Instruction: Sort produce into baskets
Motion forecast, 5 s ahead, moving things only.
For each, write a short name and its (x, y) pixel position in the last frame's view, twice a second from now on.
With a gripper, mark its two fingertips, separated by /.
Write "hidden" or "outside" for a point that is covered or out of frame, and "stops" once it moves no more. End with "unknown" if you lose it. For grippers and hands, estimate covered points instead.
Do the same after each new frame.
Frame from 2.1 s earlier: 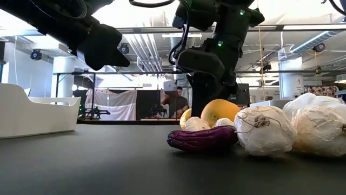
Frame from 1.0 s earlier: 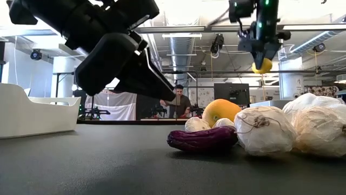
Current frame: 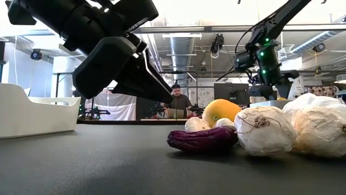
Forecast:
orange: (222, 116) (222, 116) (222, 116) (222, 116) (236, 106) (250, 95) (265, 84) hidden hidden hidden hidden
left gripper: (173, 100)/(170, 102) (173, 98)/(171, 100) (173, 98)/(170, 100) (171, 105)/(168, 109) (171, 105)/(167, 110) (170, 105)/(166, 110) (170, 106)/(165, 111) (169, 106)/(165, 111) (168, 106)/(164, 111) (169, 105)/(165, 109) (170, 102)/(166, 107)
right gripper: (272, 104)/(284, 100) (252, 84)/(260, 80) (233, 71)/(241, 68) (214, 84)/(243, 85) (230, 85)/(251, 84) (247, 86)/(259, 84) (263, 87)/(268, 83) (263, 89)/(273, 84) (263, 82)/(274, 78) (280, 74)/(300, 73) (305, 95)/(345, 94)

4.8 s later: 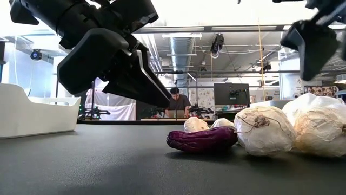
white garlic bulb: (314, 118) (314, 118) (305, 101) (295, 77) hidden hidden hidden hidden hidden hidden hidden
left gripper: (170, 103)/(166, 107) (171, 101)/(167, 106) (171, 101)/(167, 106) (172, 100)/(168, 104) (178, 94)/(174, 98) (184, 86)/(180, 91) (185, 85)/(181, 90) (185, 86)/(181, 90) (185, 86)/(181, 90) (186, 84)/(182, 89) (187, 82)/(183, 86)
right gripper: (305, 80)/(345, 79) (305, 116)/(345, 116) (287, 106)/(326, 108) (281, 73)/(308, 76) outside outside outside (345, 107)/(345, 108) (344, 127)/(345, 130) outside outside

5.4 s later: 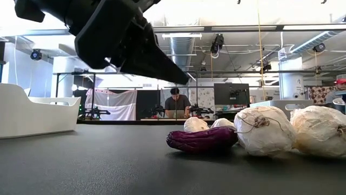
cream-coloured garlic bulb: (319, 131) (319, 131) (319, 131) (319, 131) (318, 131) (315, 132) (305, 132) stops
garlic bulb with long roots: (265, 131) (265, 131) (265, 131) (265, 131) (264, 131) (262, 131) (253, 131) stops
right gripper: outside outside outside outside outside (341, 134)/(345, 139) (323, 112)/(345, 114) (335, 35)/(345, 30) outside outside outside

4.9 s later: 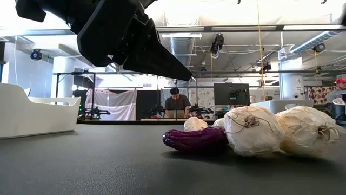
cream-coloured garlic bulb: (305, 132) (305, 132) (311, 129) (328, 117) (330, 105) hidden (187, 123) (199, 116) (252, 82) (306, 48) (338, 27)
garlic bulb with long roots: (253, 131) (253, 131) (251, 131) (243, 128) stops
left gripper: (191, 75)/(188, 80) (191, 75)/(188, 80) (191, 75)/(187, 81) (190, 77)/(187, 82) (190, 78)/(187, 83) (187, 81)/(183, 86) (171, 94)/(167, 99) (155, 96)/(149, 104) (163, 94)/(158, 100) (171, 92)/(167, 96) (177, 88)/(174, 92)
right gripper: outside (296, 107)/(307, 118) (286, 131)/(295, 144) (307, 83)/(321, 88) (315, 26)/(323, 43) (286, 99)/(295, 103) (208, 101)/(222, 101) (197, 104)/(212, 105) (248, 74)/(263, 78) (299, 45)/(313, 51) (330, 27)/(343, 35)

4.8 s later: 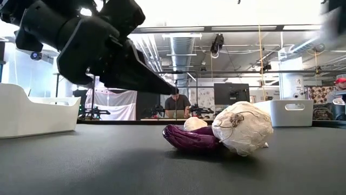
left gripper: (176, 90)/(173, 94) (178, 85)/(174, 90) (179, 80)/(176, 85) (180, 74)/(177, 80) (178, 78)/(175, 83) (177, 77)/(174, 82) (168, 64)/(169, 73) (166, 56)/(168, 68) (168, 45)/(171, 61) (164, 30)/(156, 45) (153, 17)/(133, 28)
right gripper: (330, 27)/(343, 35) outside outside outside (271, 90)/(283, 93) (246, 125)/(257, 131) (250, 135)/(260, 140) outside outside outside outside

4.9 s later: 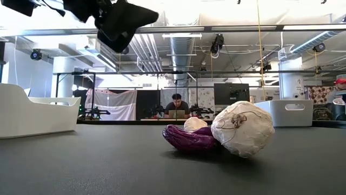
garlic bulb with long roots: (243, 129) (243, 129) (243, 129) (239, 130) (248, 94) (269, 37) hidden hidden hidden hidden hidden
purple eggplant: (195, 139) (195, 139) (195, 139) (190, 139) (188, 139) (195, 140) stops
left gripper: (158, 16)/(135, 28) (137, 11)/(137, 31) (128, 17)/(150, 48) (127, 42)/(148, 68) (126, 46)/(146, 71) (127, 45)/(147, 70) (129, 42)/(149, 67) (134, 40)/(152, 66) (136, 36)/(154, 62) (146, 38)/(159, 62) (163, 50)/(169, 66)
right gripper: outside outside outside (223, 114)/(255, 128) (229, 96)/(255, 122) (246, 33)/(276, 48) outside outside outside outside (232, 81)/(241, 85)

